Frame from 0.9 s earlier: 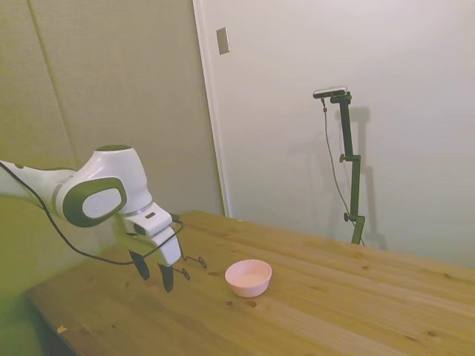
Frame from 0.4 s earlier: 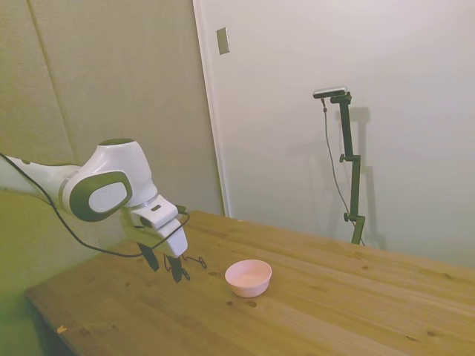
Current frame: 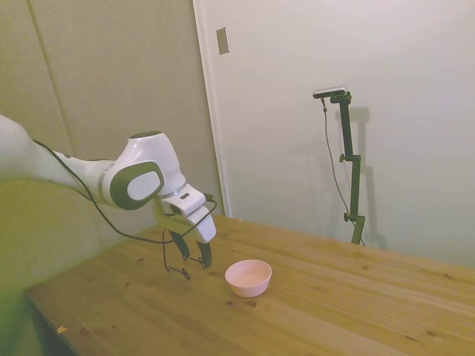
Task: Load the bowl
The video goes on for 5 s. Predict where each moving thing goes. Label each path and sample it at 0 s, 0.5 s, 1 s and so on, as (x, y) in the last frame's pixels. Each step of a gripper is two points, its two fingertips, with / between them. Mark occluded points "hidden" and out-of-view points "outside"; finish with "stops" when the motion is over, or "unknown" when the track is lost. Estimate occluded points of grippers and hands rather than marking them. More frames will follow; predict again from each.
pink bowl: (249, 278) (249, 278) (249, 278) (249, 278) (249, 278) (237, 271) (218, 259) (198, 247) (189, 240) (183, 239) (182, 243)
gripper: (208, 265)/(189, 255) (239, 261)/(220, 252) (243, 274)/(225, 265) (244, 279)/(226, 269) (242, 276)/(231, 270) (238, 274)/(235, 272) (216, 256)/(216, 256) (187, 237)/(187, 237) (176, 225)/(176, 225) (172, 224)/(172, 224) (171, 229)/(171, 229)

